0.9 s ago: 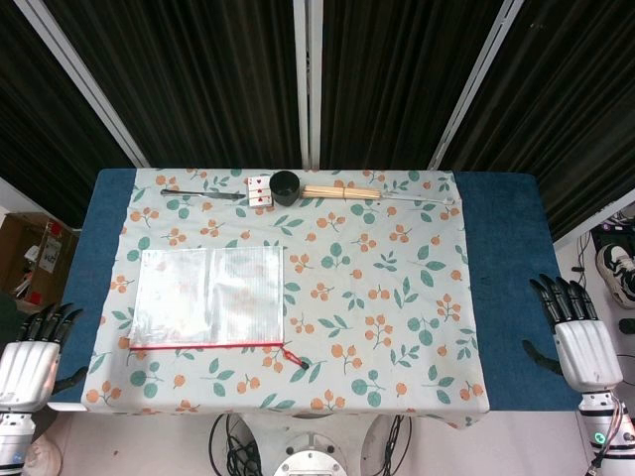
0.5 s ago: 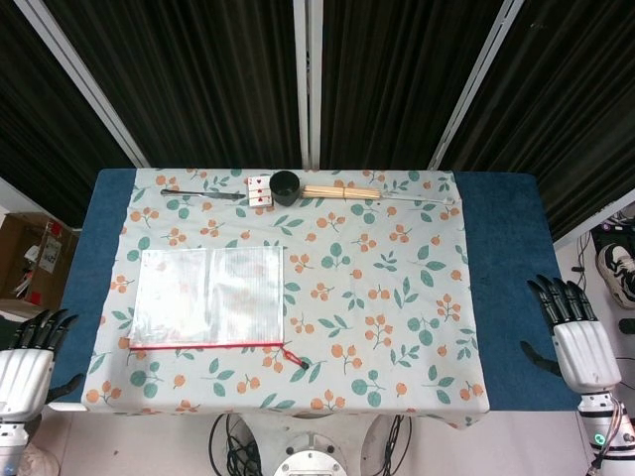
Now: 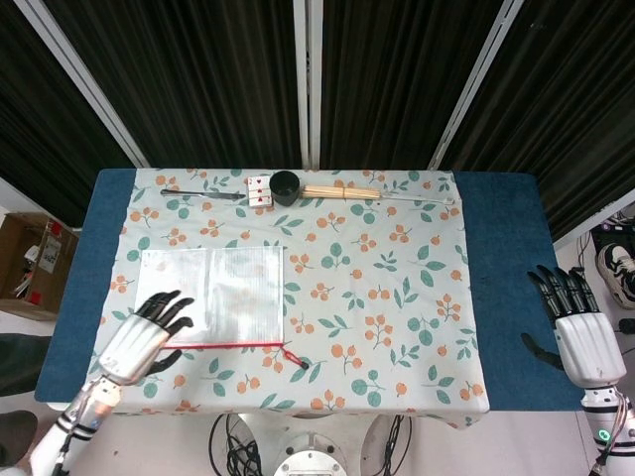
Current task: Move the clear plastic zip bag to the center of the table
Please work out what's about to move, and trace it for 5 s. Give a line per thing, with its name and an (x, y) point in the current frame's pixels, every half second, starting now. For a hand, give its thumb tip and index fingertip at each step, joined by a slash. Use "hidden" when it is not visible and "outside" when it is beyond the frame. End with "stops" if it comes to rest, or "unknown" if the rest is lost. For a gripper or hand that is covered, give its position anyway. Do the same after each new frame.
clear plastic bag with red zipper: (209, 297) (209, 297) (209, 297) (209, 297) (209, 297) (212, 297) (223, 297) (232, 297) stops
left robot hand: (182, 351)/(192, 323) (248, 357)/(267, 331) (280, 360)/(301, 339) (285, 360)/(306, 342) (287, 356)/(307, 340) (287, 345)/(302, 329) (279, 320)/(283, 309) (276, 319)/(277, 309) (269, 318)/(270, 307) (266, 317)/(267, 306) (254, 310)/(252, 299)
right robot hand: (522, 334)/(528, 273) (523, 333)/(529, 271) (523, 333)/(530, 272) (526, 334)/(533, 273) (527, 334)/(535, 273) (513, 328)/(518, 267) (454, 312)/(440, 252) (353, 311)/(316, 270) (291, 314)/(261, 285) (280, 314)/(264, 298) (269, 301)/(264, 292)

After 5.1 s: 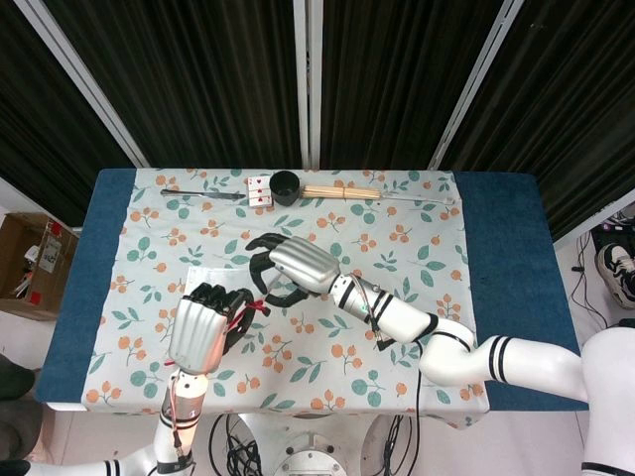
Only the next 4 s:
clear plastic bag with red zipper: (230, 294) (238, 291) (249, 286) (265, 281) (278, 280) (281, 282) (289, 294) (316, 294) (321, 295)
left robot hand: (252, 308)/(249, 297) (239, 306)/(236, 297) (235, 300)/(234, 292) (235, 301)/(233, 294) (218, 301)/(216, 294) (205, 304)/(204, 297) (190, 319)/(192, 268) (162, 305)/(150, 250) (118, 312)/(104, 258)
right robot hand: (267, 298)/(264, 291) (270, 288)/(270, 282) (278, 283)/(278, 277) (298, 281)/(297, 274) (316, 285)/(316, 278) (322, 288)/(323, 282) (341, 315)/(340, 309) (396, 339)/(364, 297) (439, 319)/(420, 264)

